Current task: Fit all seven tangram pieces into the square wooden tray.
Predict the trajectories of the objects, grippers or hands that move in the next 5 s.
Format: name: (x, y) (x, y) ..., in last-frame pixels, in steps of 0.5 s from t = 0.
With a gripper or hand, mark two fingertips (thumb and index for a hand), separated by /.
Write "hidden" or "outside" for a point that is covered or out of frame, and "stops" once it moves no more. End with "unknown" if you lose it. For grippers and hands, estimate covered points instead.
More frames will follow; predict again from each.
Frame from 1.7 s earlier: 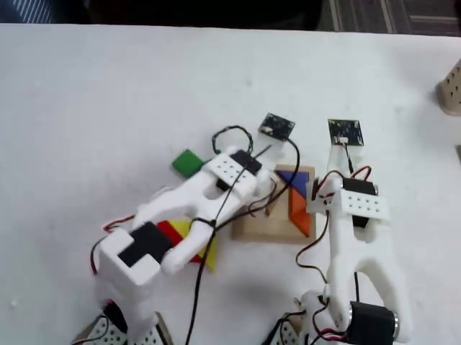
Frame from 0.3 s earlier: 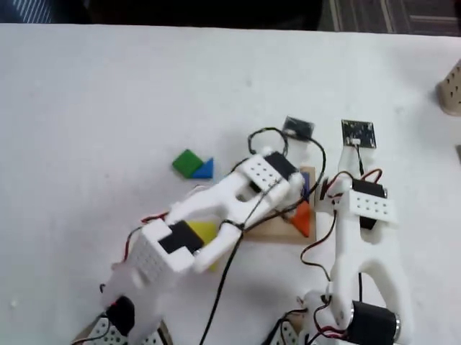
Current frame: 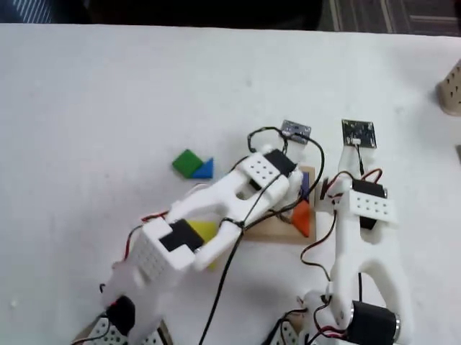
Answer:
left gripper: (270, 203)/(275, 206) (276, 204)/(281, 207) (282, 205)/(287, 208) (280, 208)/(285, 211) (247, 186)/(253, 189) (215, 170)/(228, 173) (191, 162)/(214, 166) (166, 155)/(199, 159) (165, 156)/(195, 166) (165, 155)/(190, 168) (164, 152)/(186, 165)

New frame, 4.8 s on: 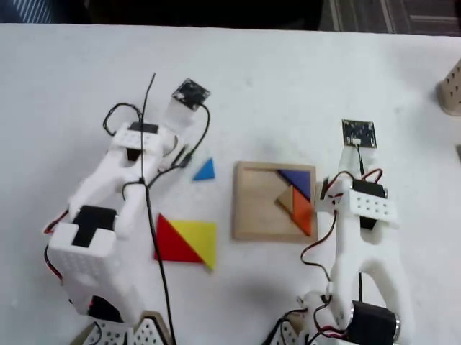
left gripper: (164, 152)/(185, 165) (164, 152)/(187, 164) (163, 152)/(188, 163) (163, 149)/(189, 161) (165, 146)/(190, 158) (166, 144)/(189, 155) (169, 140)/(191, 148) (173, 129)/(196, 134) (156, 112)/(187, 112) (142, 98)/(178, 94) (138, 104)/(167, 102)
human hand: outside outside outside outside outside outside outside outside outside (112, 335)/(89, 315) (118, 325)/(85, 318)

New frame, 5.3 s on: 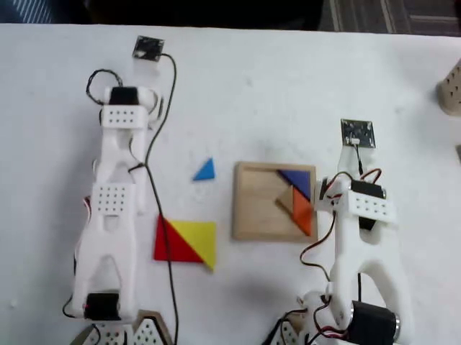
green square piece: hidden hidden (126, 119) (127, 131) (128, 157) (129, 165) (131, 176) (131, 176) (131, 176) (133, 176) (127, 174)
left gripper: (134, 111)/(156, 115) (117, 115)/(137, 118) (111, 111)/(131, 111) (112, 124)/(130, 123) (112, 146)/(128, 145) (109, 150)/(125, 148) (103, 156)/(119, 154) (104, 162)/(128, 157) (109, 171)/(142, 159) (116, 184)/(151, 171) (115, 183)/(144, 175)

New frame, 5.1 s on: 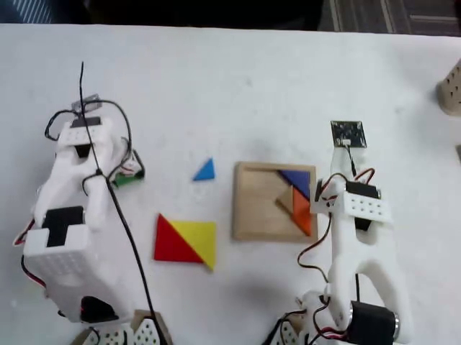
left gripper: (114, 182)/(142, 175) (115, 183)/(150, 175) (114, 181)/(157, 171) (114, 183)/(154, 175) (115, 182)/(148, 177) (113, 179)/(136, 177) (108, 175)/(126, 174) (113, 178)/(153, 175) (111, 180)/(147, 175) (113, 179)/(144, 178) (114, 179)/(137, 180)

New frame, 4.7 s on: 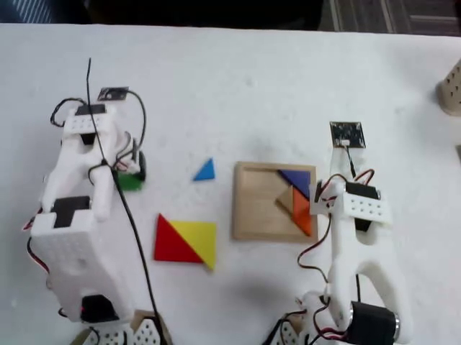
left gripper: (115, 179)/(143, 180) (114, 178)/(134, 180) (114, 177)/(130, 181) (116, 177)/(144, 181) (117, 179)/(154, 183) (115, 183)/(157, 186) (114, 184)/(155, 187) (113, 185)/(154, 189) (115, 183)/(147, 189) (115, 180)/(143, 187) (115, 183)/(132, 188)

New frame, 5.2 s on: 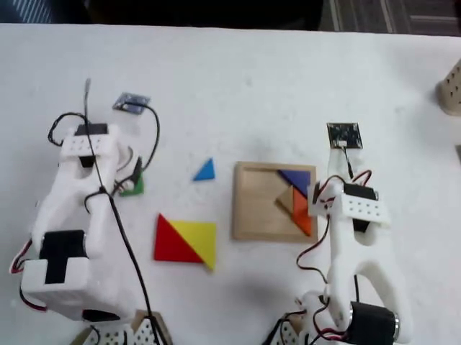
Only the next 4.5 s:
green square piece: (131, 184) (130, 184) hidden hidden hidden hidden hidden hidden hidden (258, 180)
left gripper: (115, 185)/(125, 189) (115, 186)/(145, 191) (106, 191)/(148, 194) (103, 188)/(141, 189) (102, 185)/(123, 186) (153, 192)/(175, 200) (214, 198)/(233, 212) (249, 177)/(268, 189) (249, 174)/(268, 187) (245, 163)/(280, 181)
right gripper: (342, 213)/(348, 213) (342, 214)/(348, 214) (342, 214)/(348, 214) (342, 214)/(348, 214) (342, 214)/(348, 214) (368, 223)/(374, 224) (382, 238)/(388, 240) (382, 238)/(388, 240) (379, 237)/(385, 239) (378, 236)/(383, 239)

